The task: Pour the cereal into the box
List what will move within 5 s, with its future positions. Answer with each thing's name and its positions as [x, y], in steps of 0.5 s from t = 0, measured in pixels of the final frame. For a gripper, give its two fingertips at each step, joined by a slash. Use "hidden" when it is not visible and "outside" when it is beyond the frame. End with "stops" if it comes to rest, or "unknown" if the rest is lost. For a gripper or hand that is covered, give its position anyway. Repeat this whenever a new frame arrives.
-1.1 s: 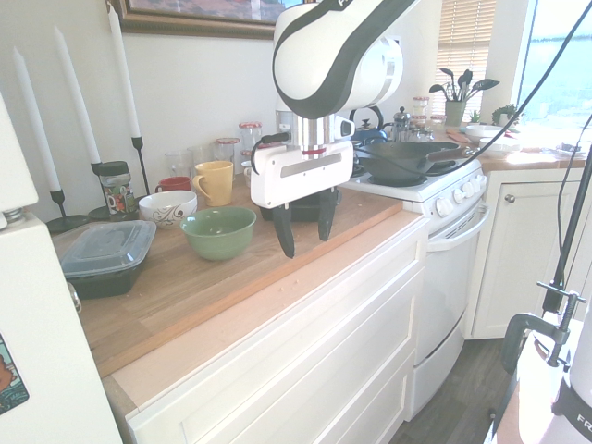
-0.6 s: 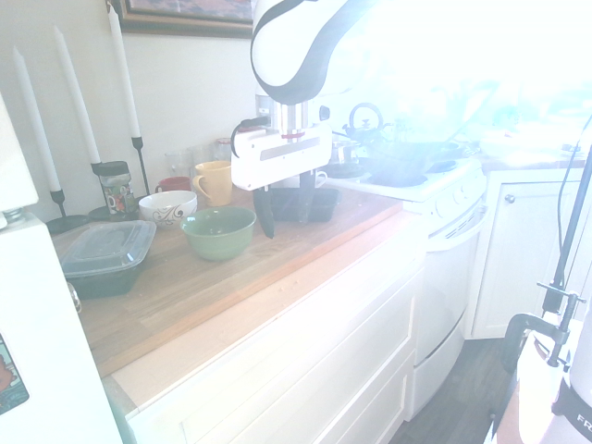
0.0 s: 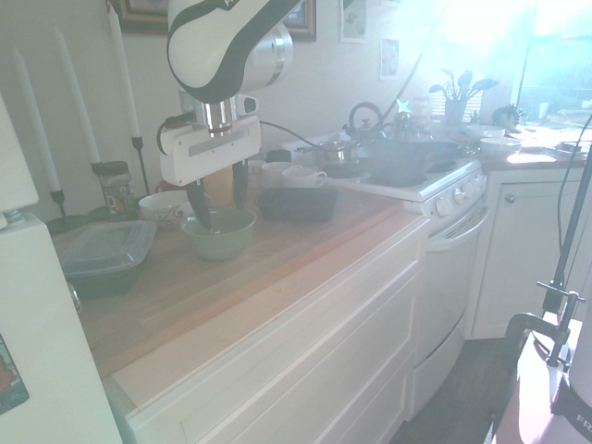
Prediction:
green bowl: [219, 233] [219, 233] [219, 233] [219, 233] [220, 233] [222, 232] [228, 215] [239, 187] [249, 159] [268, 158] [275, 158]
robot gripper: [207, 228]/[240, 209] [178, 243]/[209, 223] [179, 257]/[210, 236] [180, 270]/[211, 249] [190, 260]/[207, 248] [194, 253]/[205, 243] [200, 230]/[209, 222] [209, 195]/[219, 188] [218, 160]/[229, 155] [239, 153]/[251, 152] [249, 149]/[260, 150]

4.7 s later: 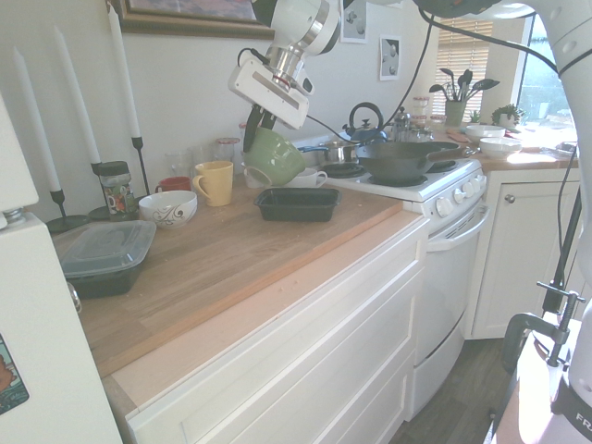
green bowl: [274, 158] [277, 158] [274, 163] [274, 168] [277, 171] [281, 172] [288, 170] [287, 170] [273, 152] [251, 154] [230, 177]
robot gripper: [246, 152]/[258, 151] [251, 147]/[262, 149] [250, 149]/[261, 153] [253, 151]/[263, 157] [259, 152]/[268, 159] [264, 151]/[273, 159] [270, 148]/[278, 156] [270, 146]/[278, 155] [251, 135]/[261, 139] [225, 153]/[235, 151] [204, 193]/[213, 185]

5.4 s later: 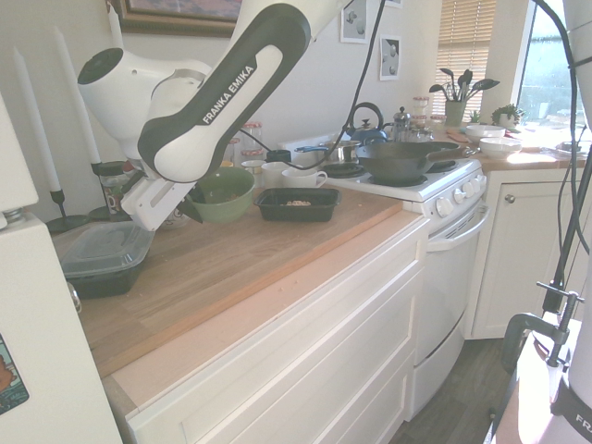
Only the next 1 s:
green bowl: [219, 194] [213, 216] [209, 229]
robot gripper: [202, 222]/[208, 209] [194, 242]/[201, 230] [190, 254]/[197, 242]

